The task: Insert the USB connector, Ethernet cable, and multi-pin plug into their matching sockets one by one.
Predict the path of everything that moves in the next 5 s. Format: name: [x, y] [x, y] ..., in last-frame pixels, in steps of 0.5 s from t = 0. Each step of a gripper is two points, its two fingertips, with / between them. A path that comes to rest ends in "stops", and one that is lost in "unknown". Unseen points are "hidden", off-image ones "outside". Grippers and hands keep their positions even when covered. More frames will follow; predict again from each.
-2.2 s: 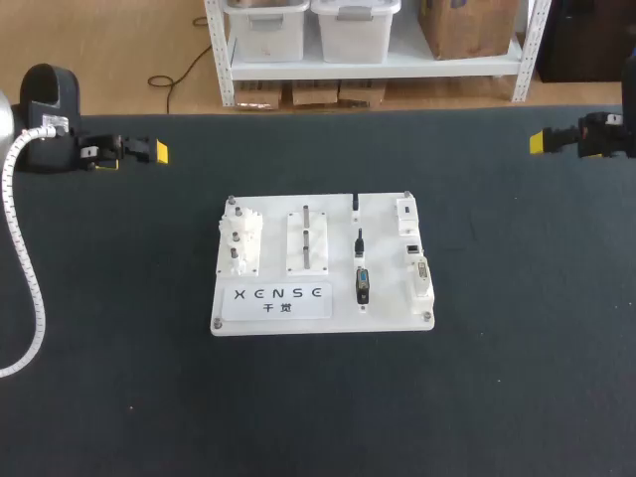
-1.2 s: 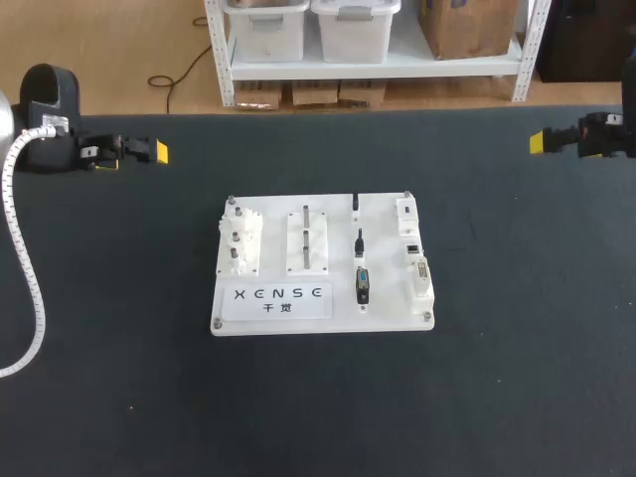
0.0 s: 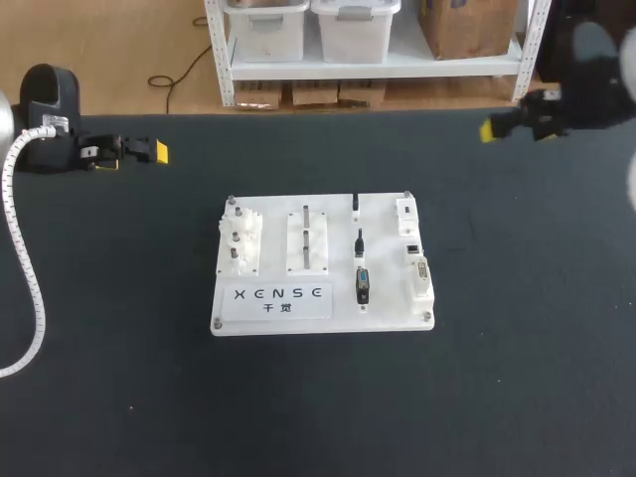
robot's right gripper: [496, 138]/[543, 137] [404, 137]/[455, 132] [355, 164]/[410, 156] [345, 189]/[401, 184] [332, 200]/[387, 200] [326, 203]/[380, 203] [326, 203]/[380, 204] [330, 204]/[385, 206] [326, 204]/[381, 206] [337, 200]/[363, 201] [339, 200]/[362, 201]

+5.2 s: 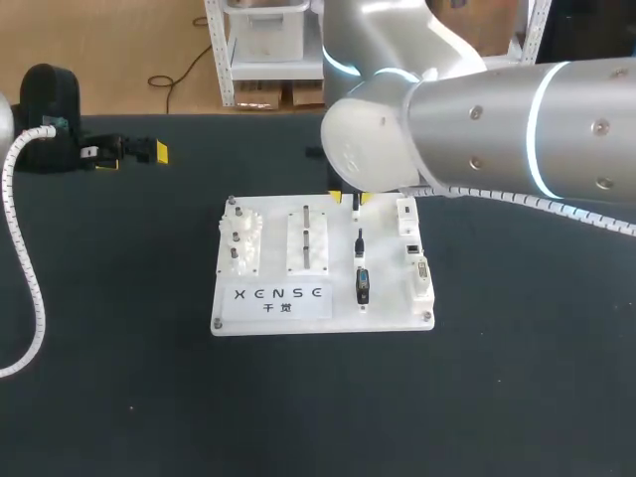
black USB connector: [356, 202] [356, 202] [355, 197] [360, 187] [384, 186] [402, 192] [411, 197] [408, 198] [407, 197] [408, 199] [410, 202]
robot's right gripper: [342, 200]/[362, 201] [349, 202]/[363, 203] [354, 200]/[359, 200] [355, 188]/[360, 188] [382, 186]/[388, 186] [406, 194]/[412, 194] [409, 198]/[415, 198] [408, 197]/[413, 198] [406, 198]/[412, 198] [409, 199]/[415, 199] [410, 203]/[415, 203]

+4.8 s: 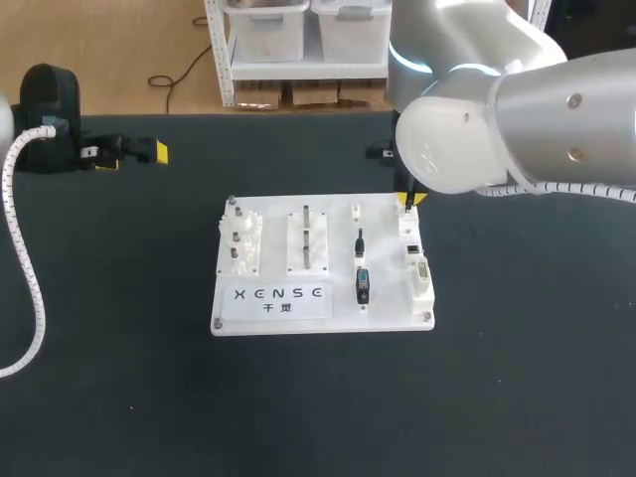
robot's right gripper: [409, 201]/[415, 201] [412, 204]/[418, 204] [412, 208]/[418, 209] [412, 208]/[417, 208] [411, 211]/[417, 211] [392, 200]/[422, 201] [343, 205]/[402, 205] [334, 232]/[393, 230] [331, 249]/[389, 242] [347, 250]/[373, 247] [357, 248]/[366, 247]

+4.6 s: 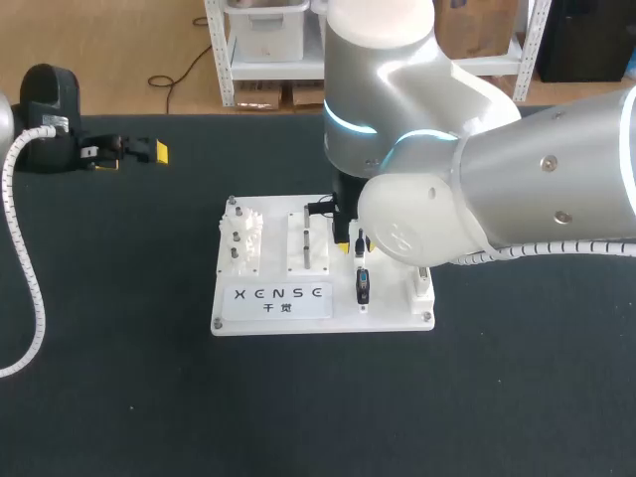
black Ethernet plug: [360, 243] [359, 236] [366, 229] [399, 225] [417, 230] [421, 234] stops
robot's right gripper: [350, 250]/[371, 248] [357, 247]/[366, 246] [357, 233]/[366, 232] [394, 227]/[404, 227] [414, 232]/[424, 232] [418, 237]/[427, 237] [413, 235]/[422, 235] [413, 238]/[423, 238] [415, 239]/[424, 239] stops

